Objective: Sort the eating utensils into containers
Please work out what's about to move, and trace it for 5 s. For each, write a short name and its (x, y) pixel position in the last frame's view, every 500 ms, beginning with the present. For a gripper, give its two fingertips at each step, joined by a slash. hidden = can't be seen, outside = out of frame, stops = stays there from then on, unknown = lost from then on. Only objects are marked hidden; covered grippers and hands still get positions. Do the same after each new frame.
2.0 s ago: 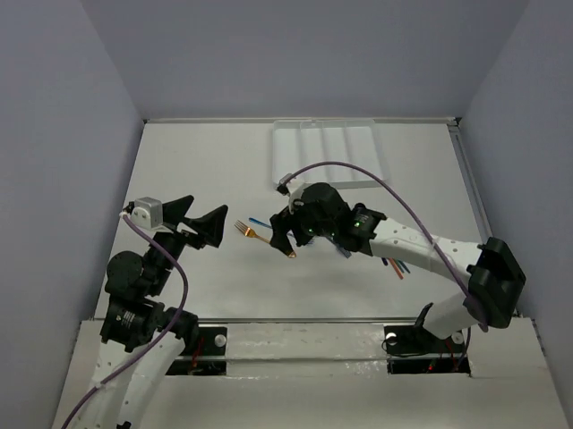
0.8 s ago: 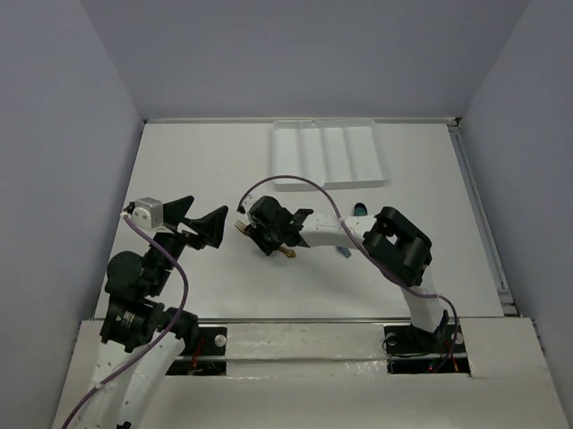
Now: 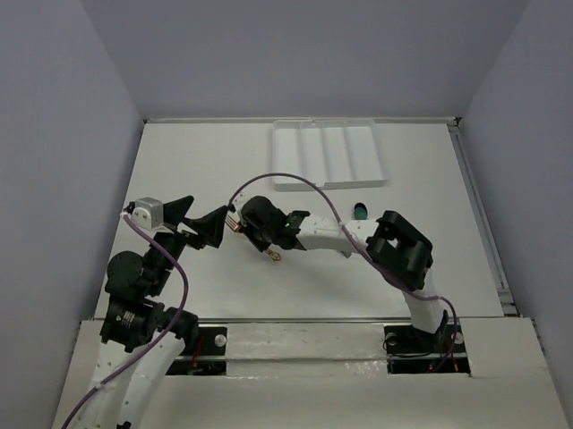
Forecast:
gold fork: (252, 239) (278, 132) (311, 136) (312, 151) stops
shiny blue metal fork: hidden (282, 231) (282, 231) (282, 231) (282, 231) (282, 231) (281, 232) (280, 252) (286, 262) (288, 261) (289, 258)
right gripper: (261, 250)/(265, 246) (279, 152)/(285, 151) (309, 150)/(314, 149) (307, 160)/(316, 159) (304, 167)/(321, 166) (280, 209)/(292, 207) (268, 228)/(275, 225) (269, 261)/(274, 256) (277, 276)/(283, 271) (281, 272)/(288, 270) (286, 268)/(293, 267)

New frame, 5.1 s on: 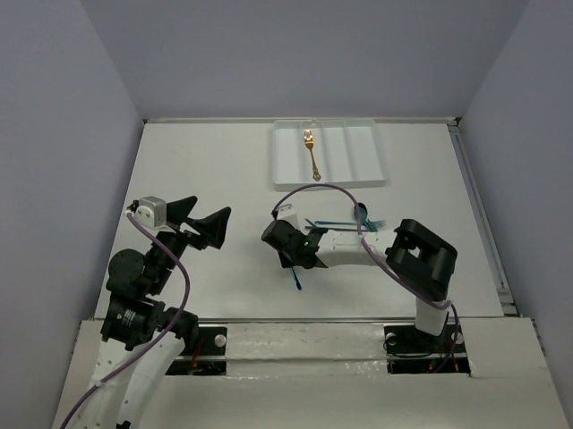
shiny blue metal fork: (289, 257) (295, 214) (312, 139) (315, 154) (320, 156) stops
slate blue plastic fork: (329, 239) (329, 239) (329, 239) (329, 239) (329, 239) (329, 239) (326, 237) (322, 234) (308, 238) (290, 248) (294, 254)
right gripper: (286, 267)/(295, 266) (295, 228)/(303, 227) (312, 153)/(318, 152) (312, 158)/(319, 158) (324, 171)/(338, 171) (344, 233)/(351, 238) (338, 237)/(345, 241) (326, 239)/(334, 241) (313, 244)/(320, 244) (296, 257)/(305, 253) (297, 265)/(310, 259)

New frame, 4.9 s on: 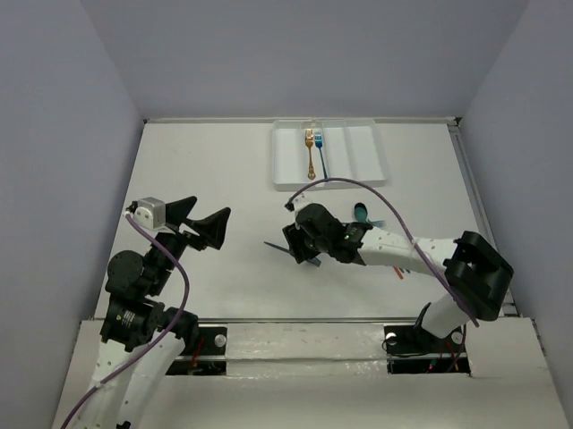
slate blue plastic fork: (294, 254) (294, 254) (294, 248) (292, 240) (290, 231) hidden hidden hidden (292, 219) (294, 233) (298, 251)
right gripper: (298, 263)/(312, 256) (286, 282)/(302, 275) (280, 272)/(297, 268) (275, 256)/(292, 253) (269, 246)/(287, 245) (265, 235)/(282, 236) (270, 242)/(283, 242) (269, 228)/(280, 227) (267, 213)/(277, 211) (274, 242)/(283, 240) (284, 281)/(292, 278)

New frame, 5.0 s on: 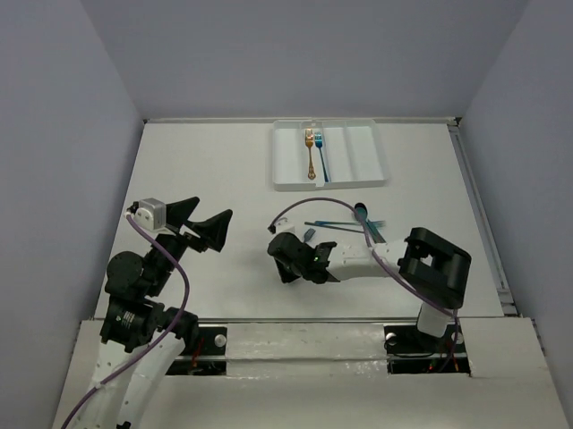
slate blue plastic fork: (298, 251) (299, 250) (302, 249) (305, 249) (316, 223) (316, 156) stops
right gripper: (284, 282)/(292, 278) (286, 272)/(297, 269) (289, 263)/(301, 262) (300, 261)/(309, 262) (313, 236)/(321, 236) (314, 165)/(321, 165) (316, 156)/(323, 156) (324, 170)/(338, 170) (359, 220)/(371, 223) (371, 236)/(380, 239) (361, 233)/(370, 235)

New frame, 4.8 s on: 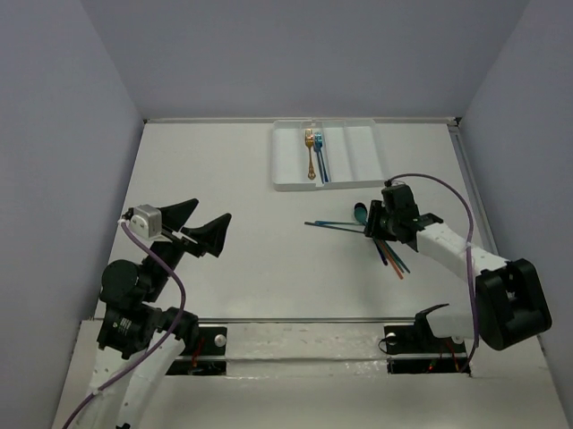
dark teal chopstick: (336, 228) (336, 228) (336, 228) (335, 231) hidden (338, 258) (338, 258) (337, 256) (334, 255) (335, 256) (338, 240)
right gripper: (366, 235)/(377, 238) (352, 229)/(360, 230) (340, 227)/(347, 227) (324, 231)/(330, 231) (307, 253)/(315, 251) (310, 260)/(326, 258) (321, 269)/(339, 270) (319, 261)/(333, 263) (326, 259)/(334, 260) (330, 261)/(337, 262) (334, 245)/(342, 246)

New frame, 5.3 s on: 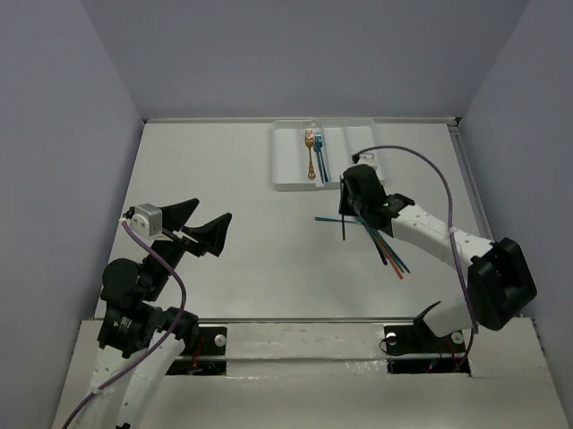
dark teal chopstick: (342, 208) (345, 160) (343, 153) stops
right gripper: (340, 214)/(346, 214) (340, 162)/(349, 163) (332, 145)/(347, 145) (364, 187)/(372, 191) (375, 234)/(384, 237) (362, 234)/(374, 237) (362, 234)/(372, 236) (375, 238)/(385, 240) (376, 240)/(386, 242) (374, 243)/(383, 245) (371, 245)/(381, 246)

